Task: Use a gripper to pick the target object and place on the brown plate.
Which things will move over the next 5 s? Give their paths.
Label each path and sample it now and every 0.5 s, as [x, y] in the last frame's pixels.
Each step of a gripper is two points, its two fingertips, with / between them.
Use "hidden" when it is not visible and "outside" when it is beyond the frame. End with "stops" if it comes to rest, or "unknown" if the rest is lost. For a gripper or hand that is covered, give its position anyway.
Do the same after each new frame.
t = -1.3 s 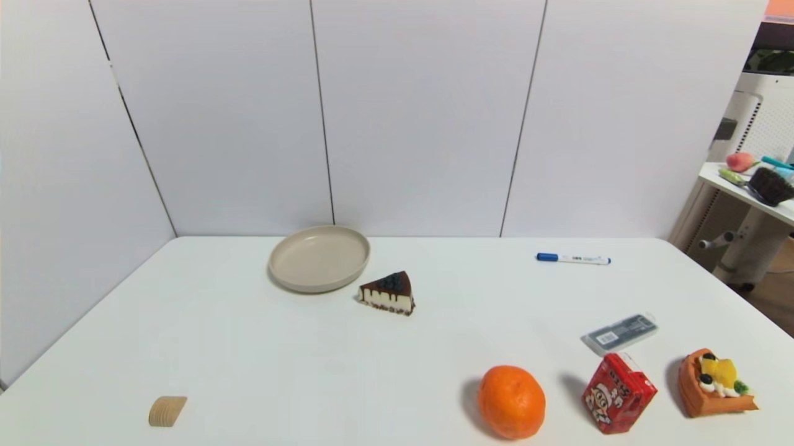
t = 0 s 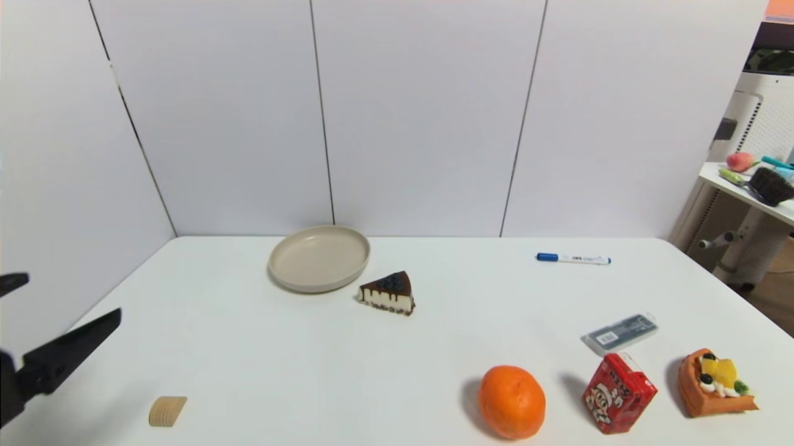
chocolate-topped cake slice: [387, 294] [387, 294] [387, 294] [387, 294] [387, 294] [387, 294] [387, 294] [391, 289] [367, 250] [346, 245] [333, 245]
robot's left gripper: [21, 270]/[108, 303] [287, 202]/[325, 260] [374, 239]/[391, 298] [390, 259]/[402, 308] [383, 249]/[396, 290] [388, 263]/[400, 302] [391, 273]/[400, 304] [395, 274]/[400, 289] [373, 236]/[379, 249] [324, 217]/[331, 229] [318, 215]/[331, 238]

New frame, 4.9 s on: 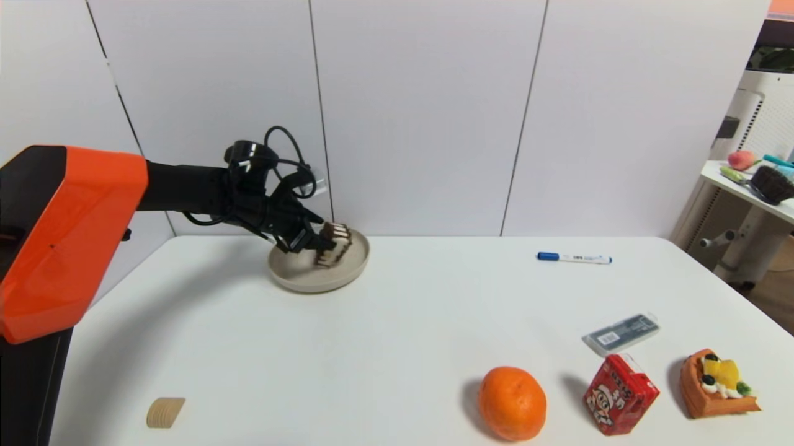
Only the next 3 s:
robot's left gripper: [319, 215]/[331, 236] [307, 213]/[323, 241] [232, 224]/[259, 265] [76, 369]/[141, 415] outside outside outside

